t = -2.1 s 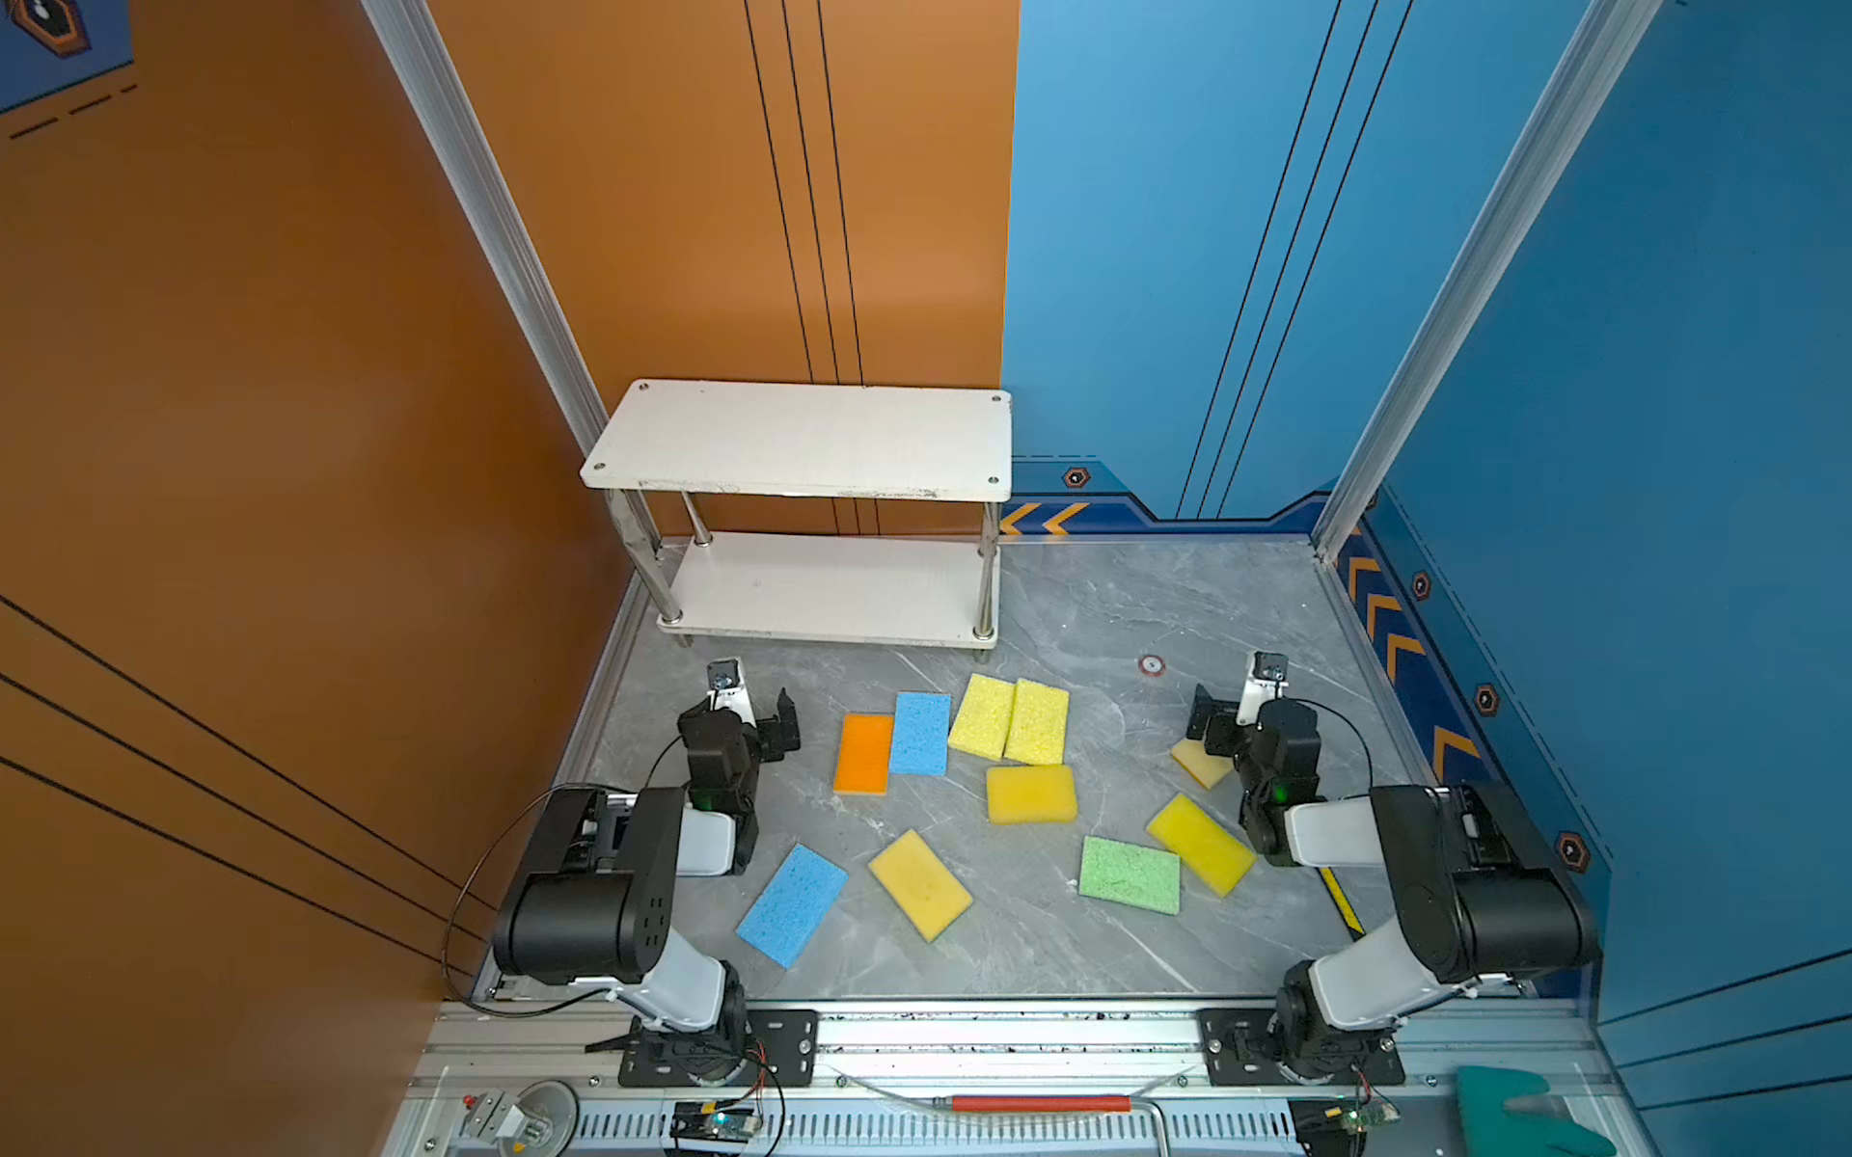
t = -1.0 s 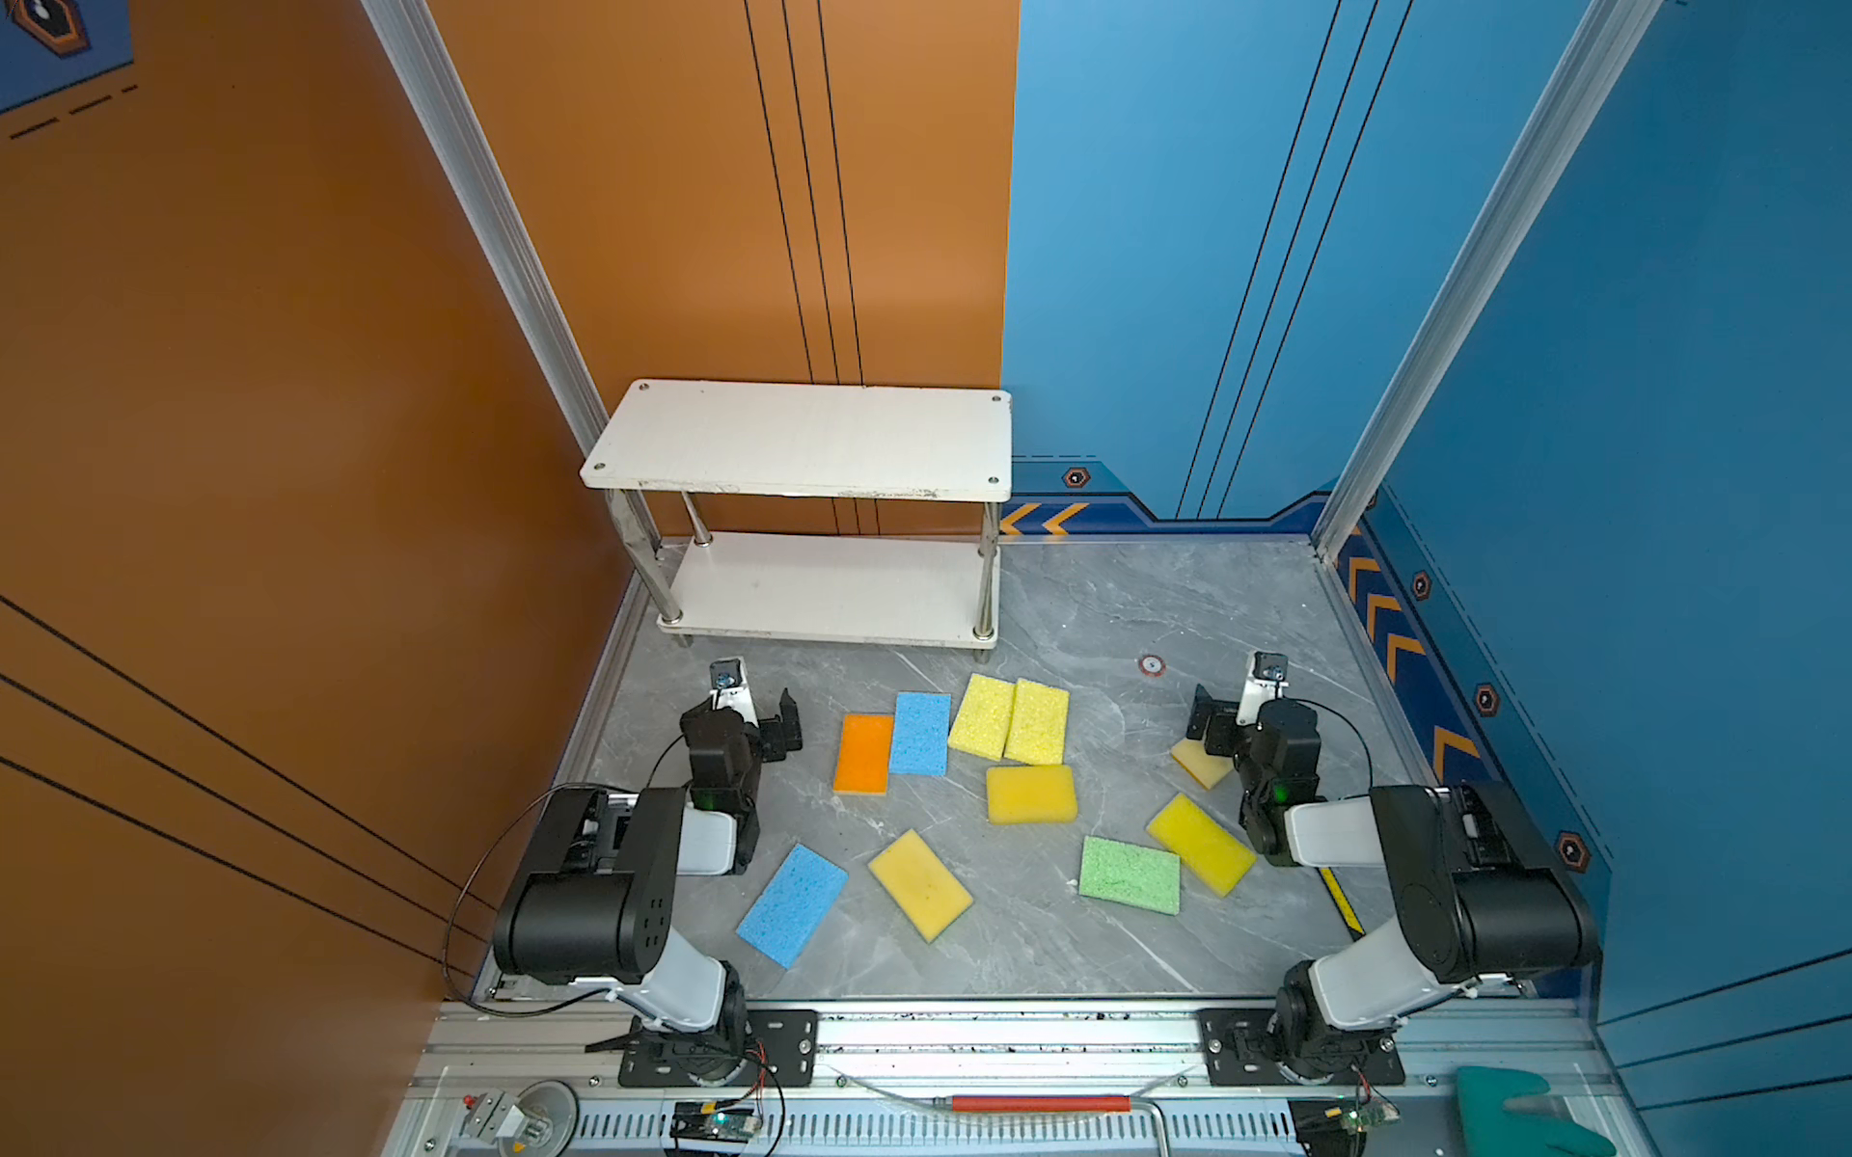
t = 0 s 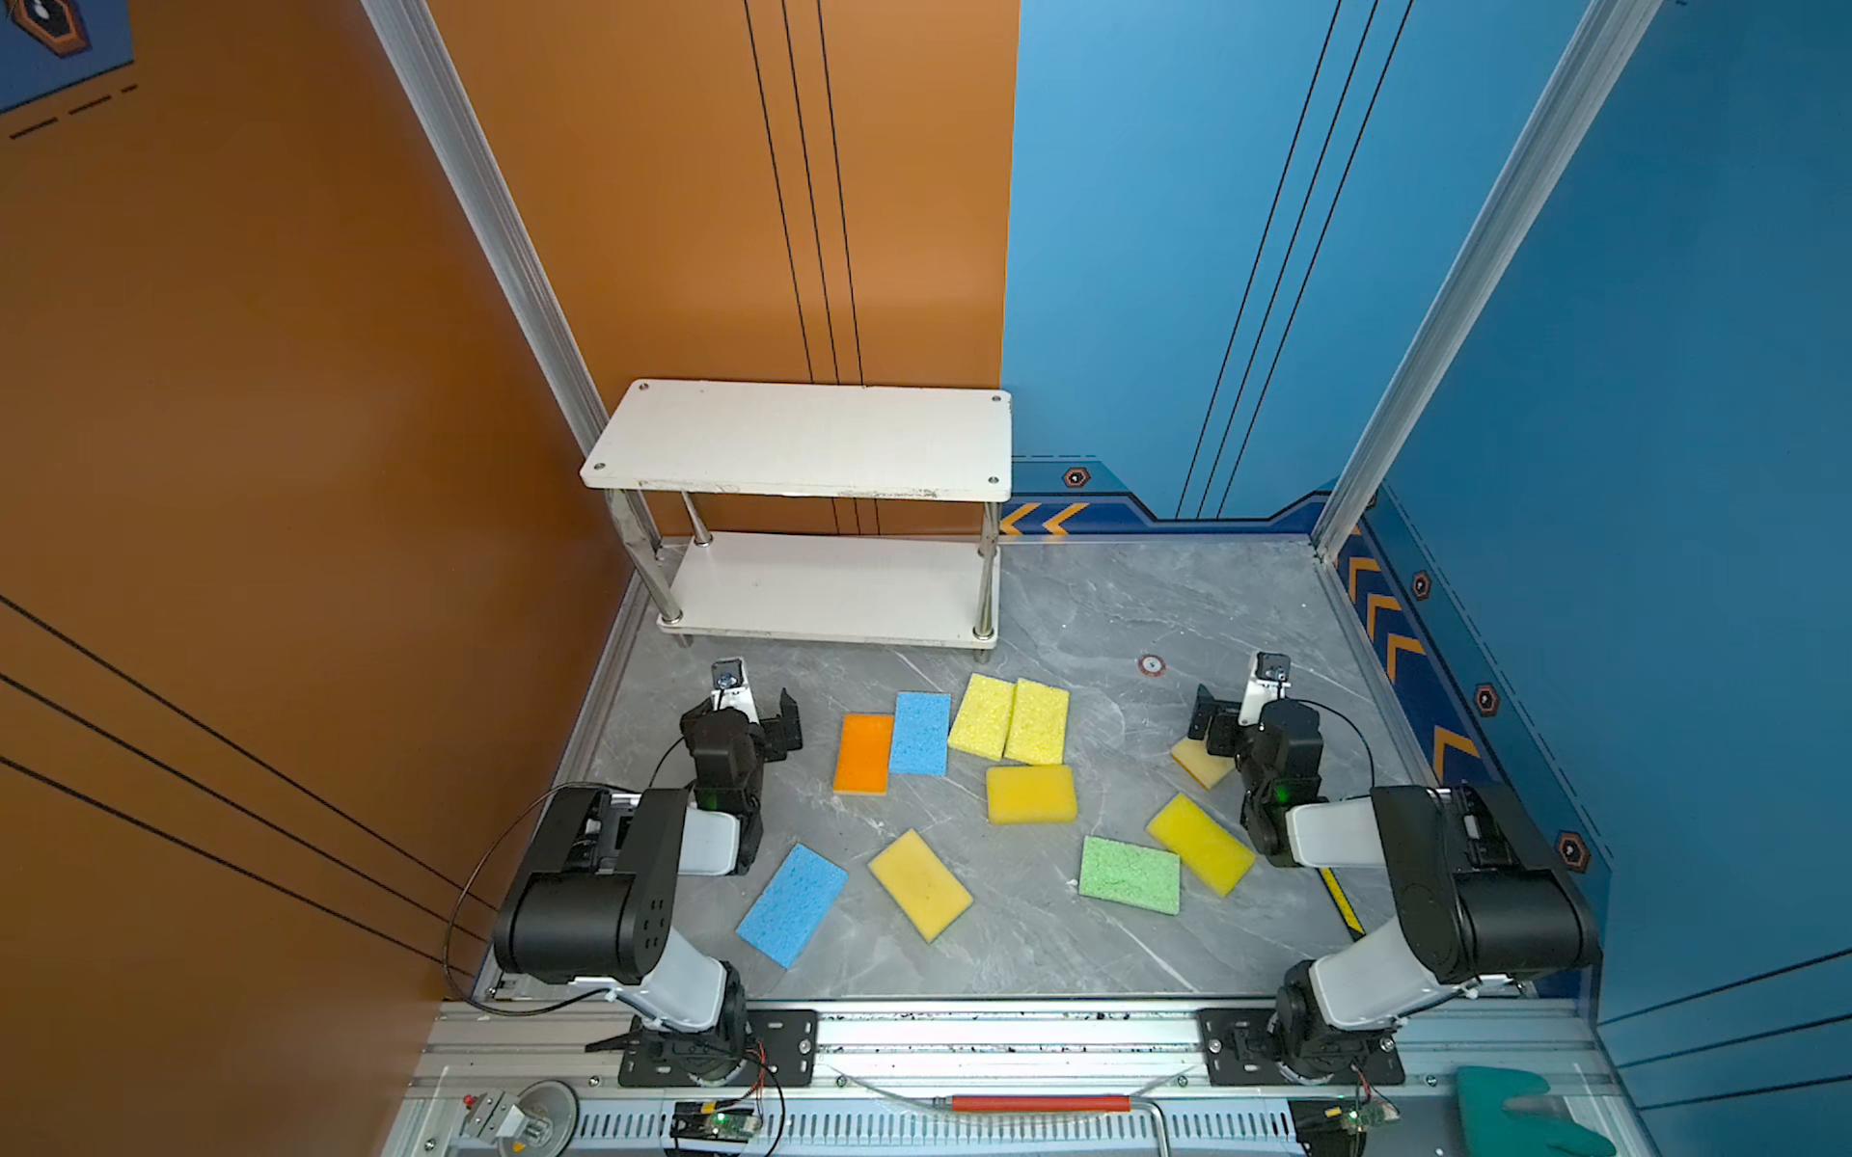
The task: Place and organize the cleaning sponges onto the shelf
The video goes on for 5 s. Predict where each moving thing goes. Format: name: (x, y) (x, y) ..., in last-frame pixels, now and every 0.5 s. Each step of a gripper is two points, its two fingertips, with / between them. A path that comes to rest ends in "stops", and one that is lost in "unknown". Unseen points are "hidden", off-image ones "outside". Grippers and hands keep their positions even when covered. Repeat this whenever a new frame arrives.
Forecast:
white two-tier shelf: (807, 509) (807, 509) (807, 509) (807, 509) (807, 509) (807, 509) (807, 509) (808, 509) (810, 512) (891, 516) (997, 522)
robot's left gripper: (714, 700)/(784, 692) (700, 671)/(774, 659) (682, 651)/(760, 622) (763, 675)/(831, 659) (814, 695)/(867, 674) (786, 684)/(835, 658) (742, 625)/(769, 590) (736, 537)/(750, 502) (737, 511)/(748, 468) (754, 506)/(766, 466) (794, 512)/(810, 476)
robot's right gripper: (1202, 689)/(1274, 697) (1237, 653)/(1313, 670) (1264, 634)/(1332, 668) (1202, 671)/(1256, 703) (1130, 639)/(1171, 670) (1062, 539)/(1093, 571) (1023, 453)/(1040, 486) (971, 443)/(978, 463) (975, 445)/(977, 456) (1055, 462)/(1055, 474) (1190, 475)/(1189, 487)

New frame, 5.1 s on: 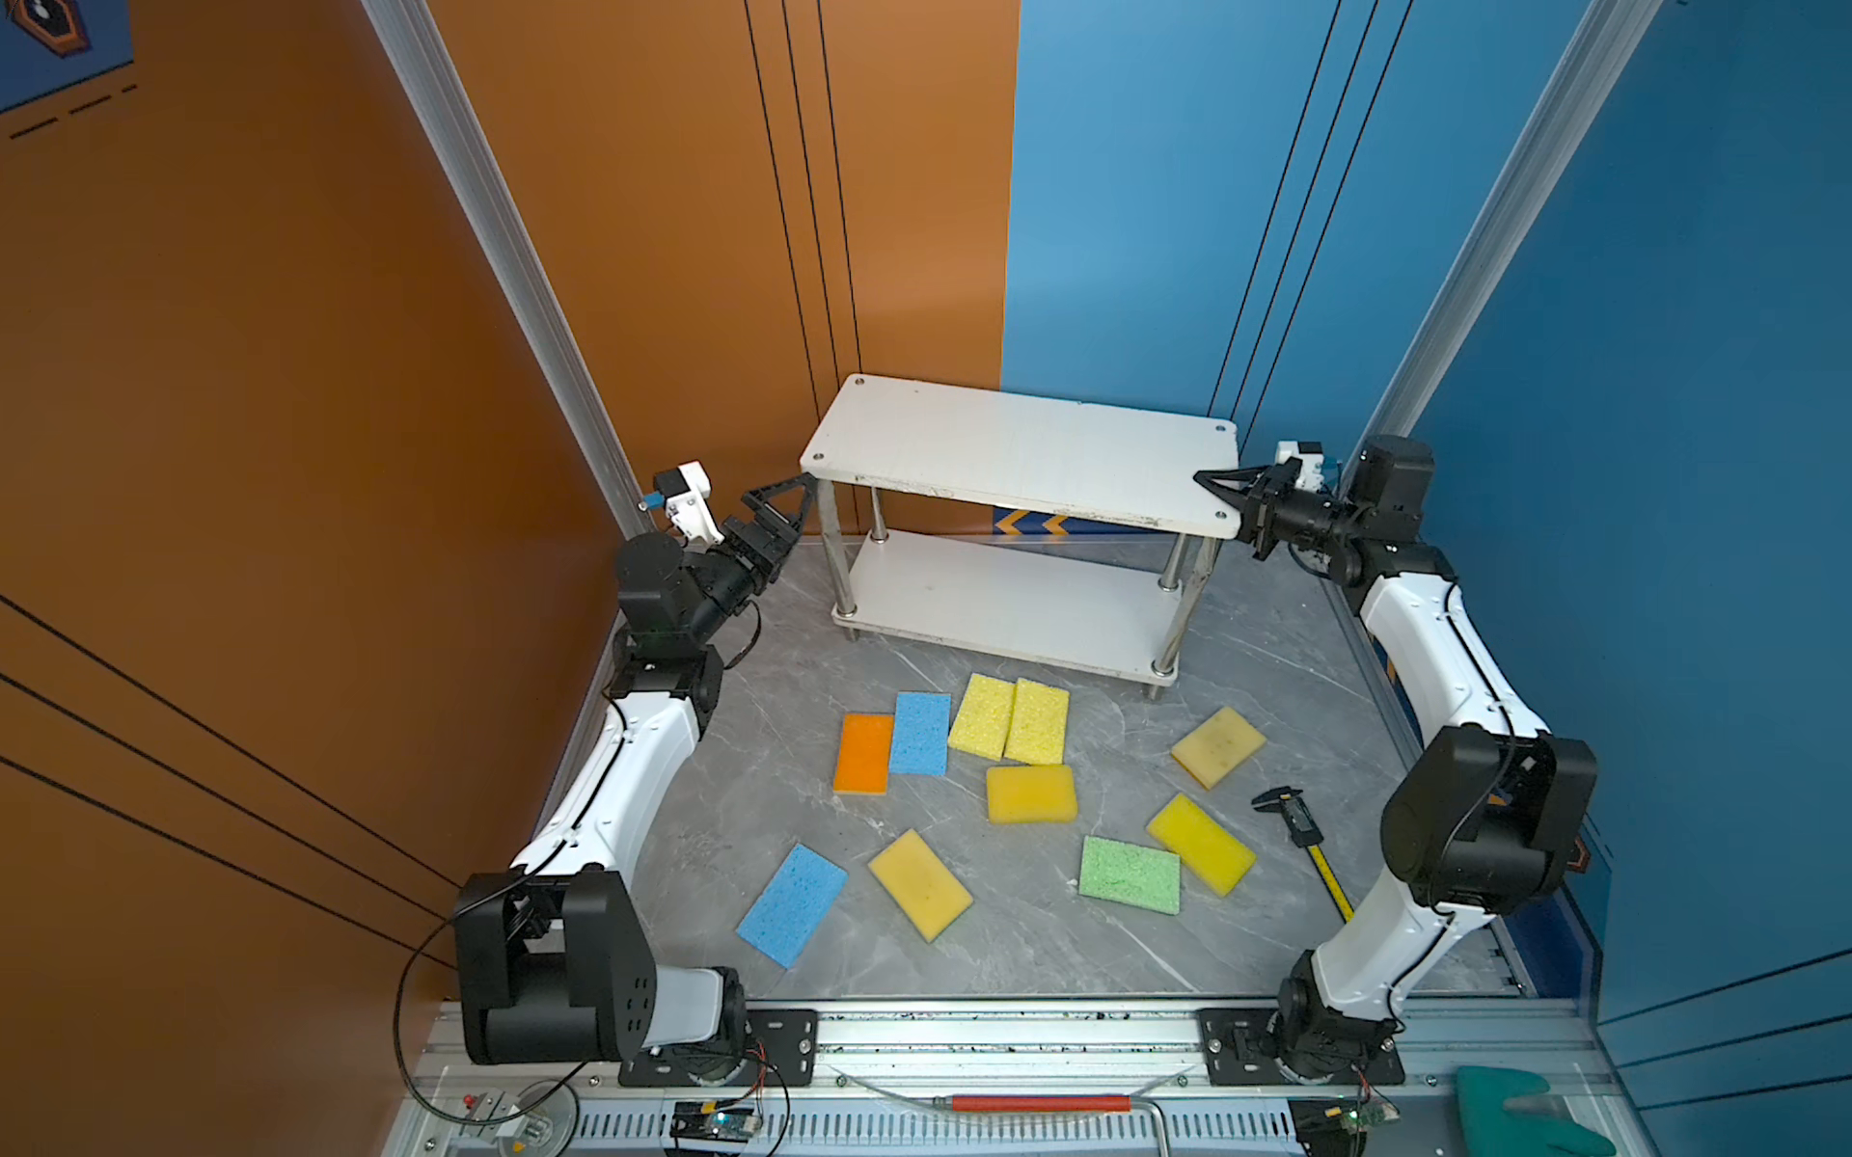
white two-tier shelf: (1019, 524) (1007, 524) (999, 524) (986, 523) (969, 521) (968, 521) (967, 521) (954, 535) (943, 548) stops
robot's left gripper: (794, 514)/(811, 478) (770, 558)/(807, 531) (820, 549)/(855, 542) (824, 544)/(825, 544) (788, 592)/(790, 591) (764, 605)/(810, 591) (782, 529)/(810, 524) (781, 539)/(788, 539) (754, 598)/(763, 597) (737, 619)/(797, 605) (819, 695)/(874, 677)
robot's right gripper: (1196, 479)/(1195, 491) (1185, 481)/(1185, 493) (1176, 479)/(1176, 491) (1158, 475)/(1158, 487) (1139, 483)/(1140, 495) (1138, 485)/(1138, 497) (1138, 483)/(1137, 495) (1134, 482)/(1134, 493) (1119, 491)/(1119, 502) (1142, 495)/(1148, 529) (1171, 625)/(1199, 647)

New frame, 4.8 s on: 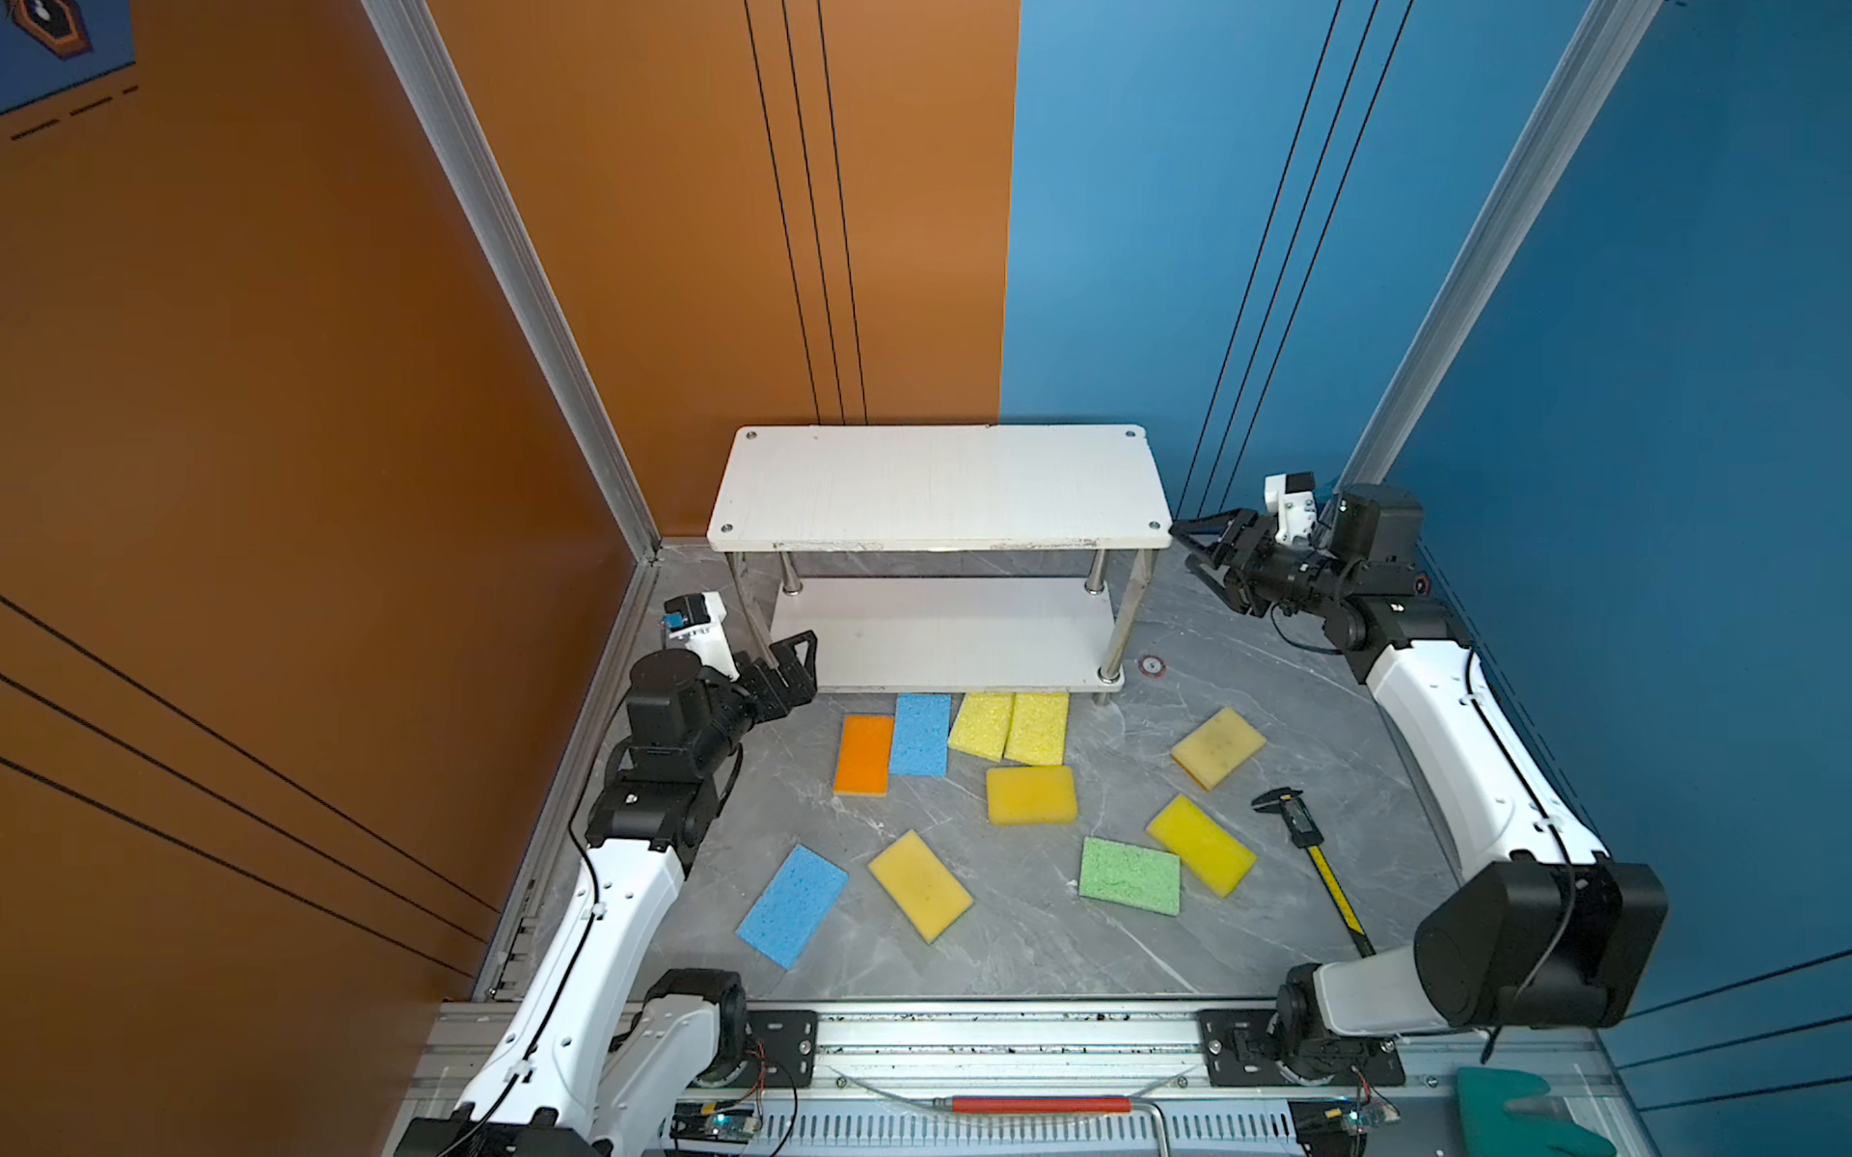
smooth golden yellow sponge: (1030, 793) (1030, 793) (1030, 793) (1030, 793) (1034, 793) (1001, 748) (953, 687) (911, 682) (906, 688) (903, 688) (862, 665)
robot's left gripper: (751, 654)/(814, 636) (859, 754)/(908, 731) (873, 771)/(921, 749) (876, 771)/(923, 748) (877, 771)/(924, 748) (874, 748)/(914, 724) (892, 737)/(931, 723) (894, 713)/(934, 709) (896, 699)/(912, 696) (894, 694)/(903, 692) (844, 667)/(851, 664)
robot's right gripper: (1173, 529)/(1188, 559) (1112, 759)/(1150, 768) (1058, 800)/(1090, 804) (1057, 797)/(1080, 801) (1062, 797)/(1068, 798) (1040, 772)/(1044, 773) (984, 698)/(986, 700) (943, 706)/(945, 709) (934, 714)/(937, 716) (928, 715)/(950, 733) (980, 724)/(1018, 722)

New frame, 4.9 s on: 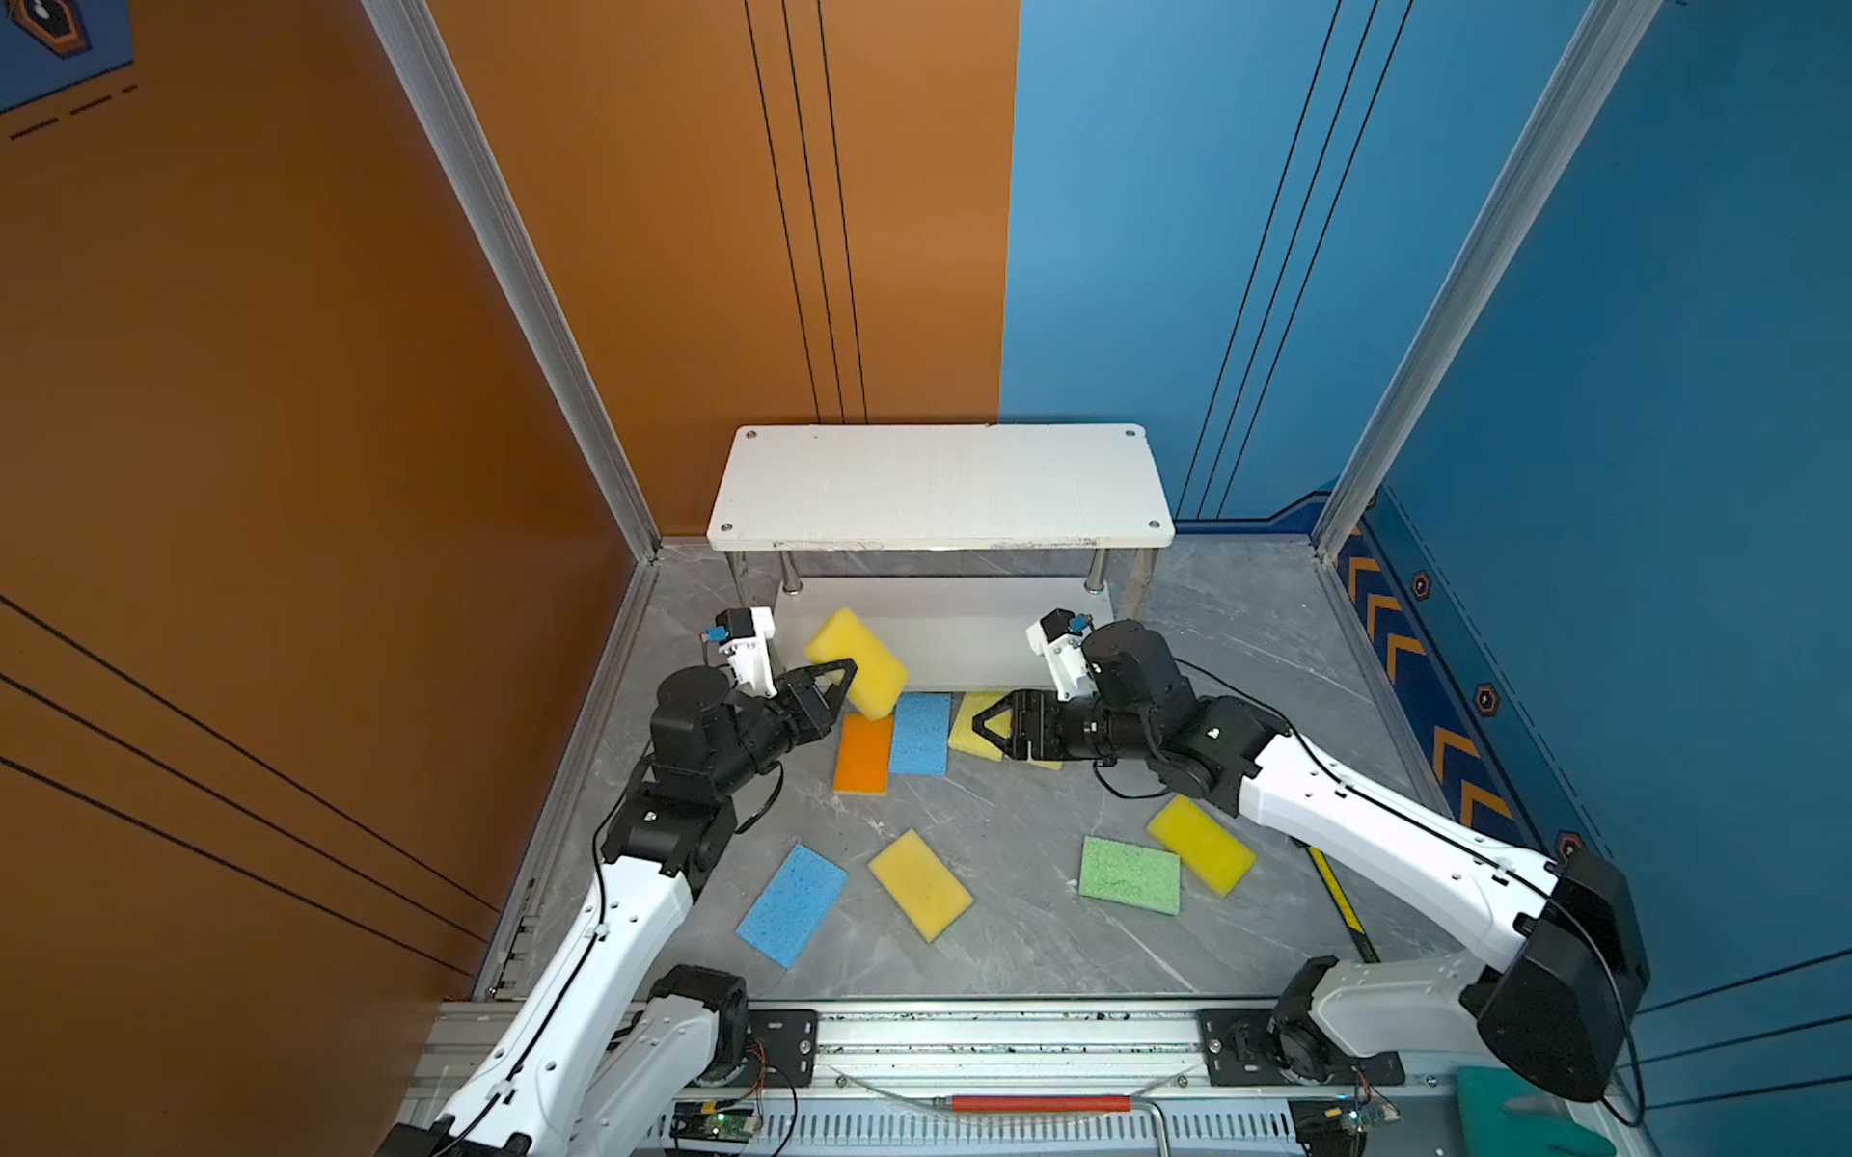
smooth golden yellow sponge: (857, 662) (897, 686) (921, 702) (925, 703) (925, 703) (924, 703) (923, 703) (923, 703) (928, 703) (913, 675) (858, 645)
robot's left gripper: (847, 668)/(855, 665) (883, 683)/(887, 679) (911, 702)/(915, 699) (911, 699)/(915, 697) (913, 700)/(917, 698) (913, 699)/(917, 697) (913, 699)/(917, 697) (913, 699)/(917, 697) (905, 703)/(919, 693) (806, 703)/(853, 692) (708, 761)/(779, 733)
robot's right gripper: (975, 724)/(1011, 725) (999, 709)/(1034, 707) (965, 729)/(993, 730) (945, 740)/(969, 742) (946, 739)/(972, 743) (943, 730)/(964, 734) (947, 729)/(958, 732) (952, 731)/(955, 732) (956, 733)/(957, 734) (943, 706)/(944, 707) (869, 674)/(871, 675)

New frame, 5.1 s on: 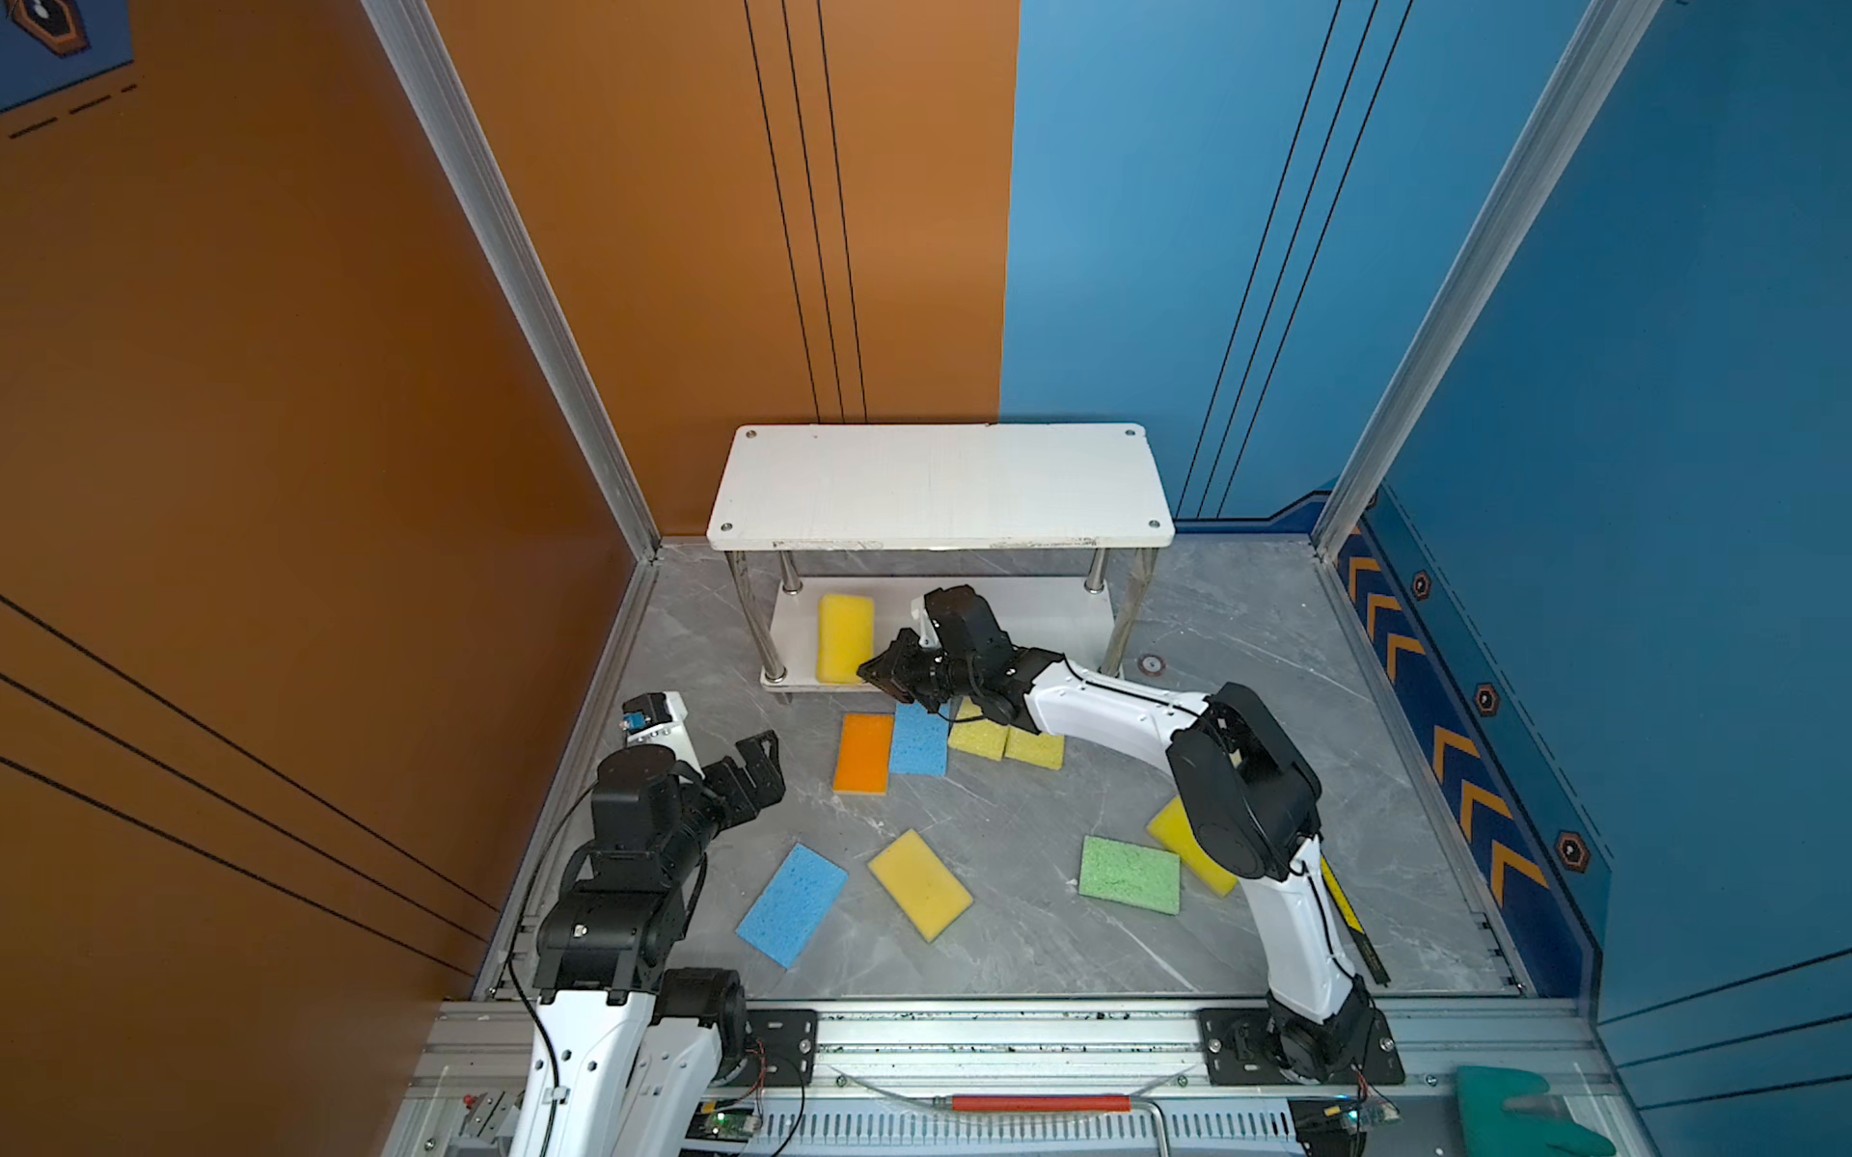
robot's left gripper: (702, 765)/(775, 737) (694, 775)/(770, 748) (692, 775)/(768, 747) (691, 775)/(768, 748) (691, 775)/(767, 748) (703, 776)/(778, 750) (748, 761)/(815, 744) (762, 758)/(825, 742) (761, 756)/(824, 740) (761, 756)/(824, 740) (829, 767)/(876, 744)
robot's right gripper: (861, 670)/(862, 671) (831, 669)/(832, 670) (828, 663)/(833, 668) (824, 659)/(838, 674) (835, 667)/(856, 684) (917, 681)/(949, 687) (1047, 744)/(1080, 755) (1043, 745)/(1070, 759) (1039, 739)/(1056, 750) (1057, 762)/(1058, 763) (1032, 795)/(1033, 795)

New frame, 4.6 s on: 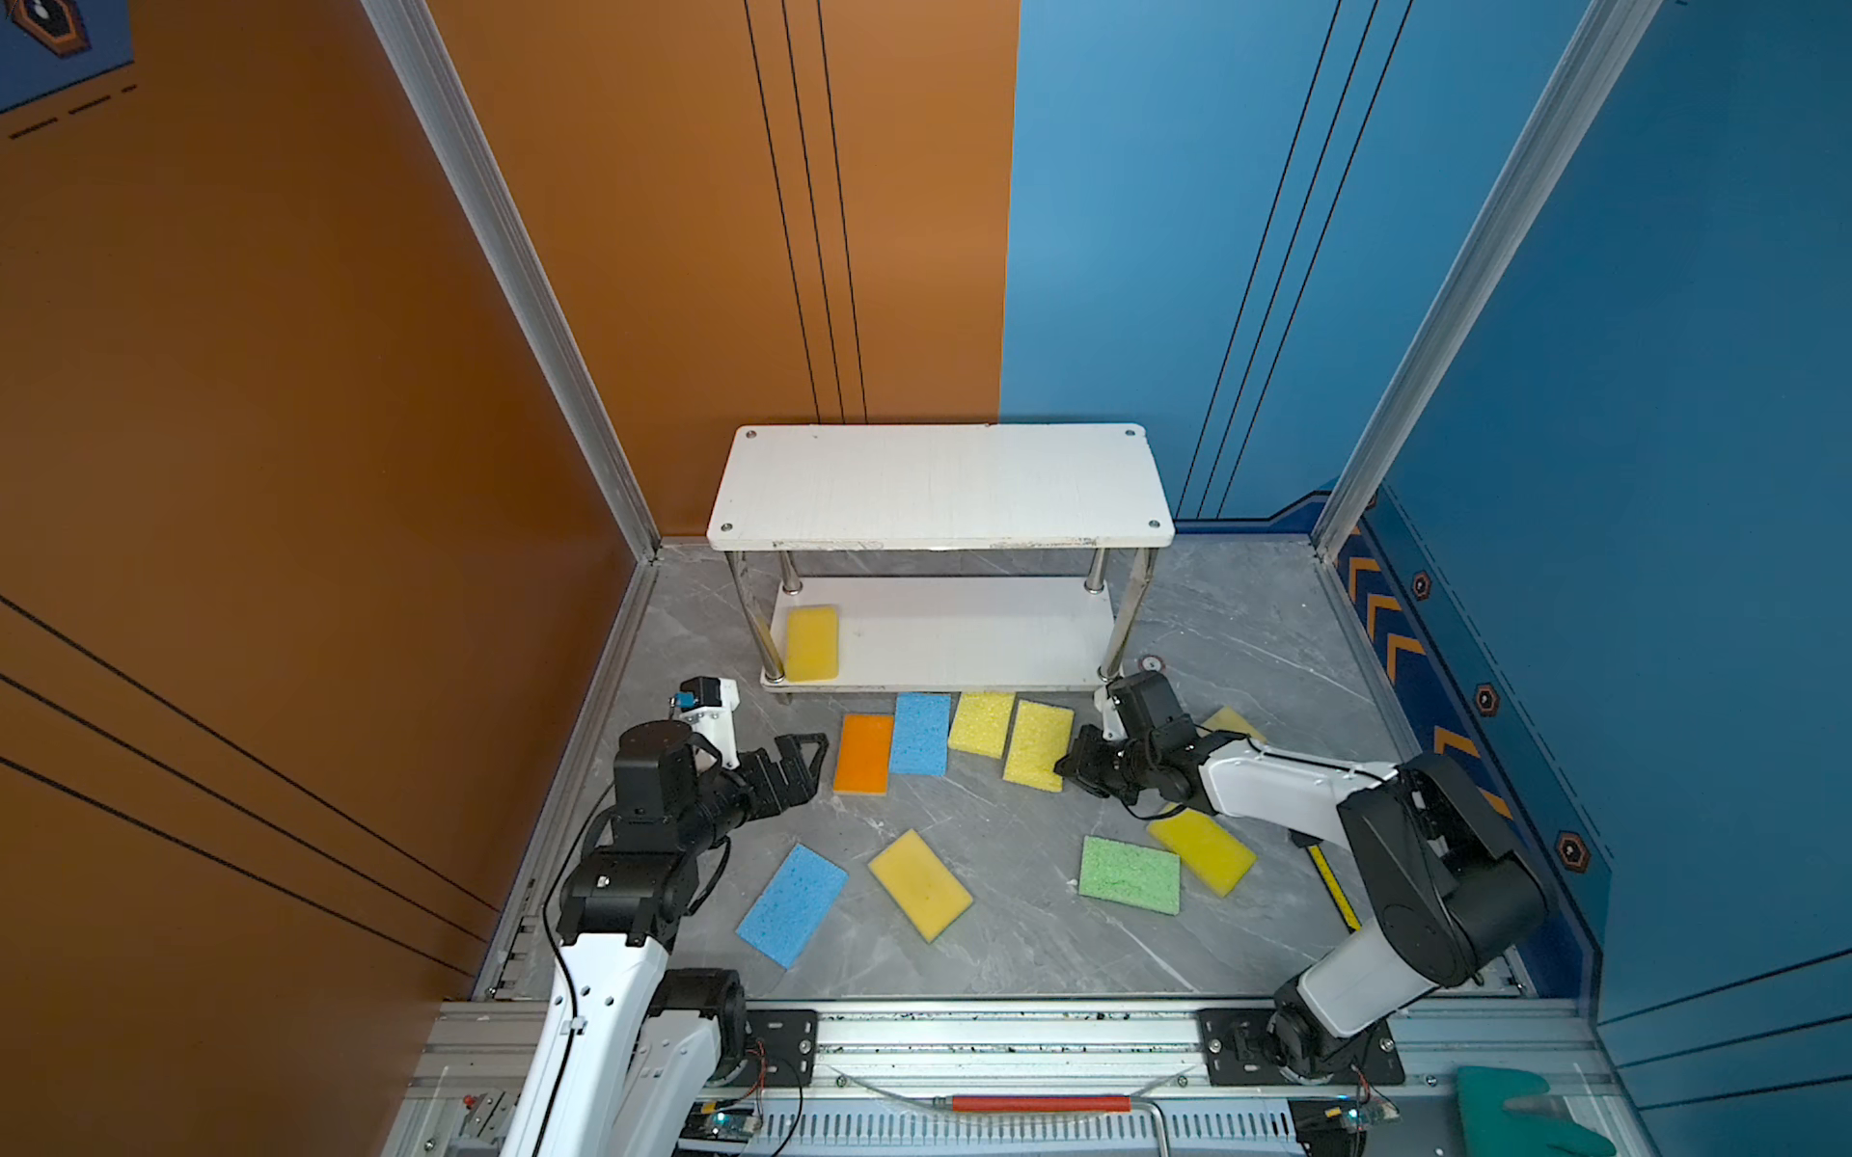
porous light yellow sponge: (1039, 746) (1016, 750) (993, 753) (981, 759) (972, 774) (957, 783) (942, 763) (934, 743) stops
robot's left gripper: (763, 756)/(825, 741) (849, 763)/(891, 740) (882, 757)/(913, 731) (931, 747)/(959, 727) (973, 752)/(984, 747) (956, 765)/(958, 765) (935, 744)/(936, 743) (930, 718)/(931, 717) stops
robot's right gripper: (1057, 769)/(1058, 770) (1030, 791)/(1031, 792) (1023, 776)/(1024, 776) (1013, 782)/(1014, 782) (1009, 791)/(1010, 791) (1002, 793)/(1021, 789) (1007, 786)/(1034, 781) (1007, 786)/(1034, 781) (993, 791)/(1019, 785) (979, 781)/(1001, 775) (974, 776)/(984, 774)

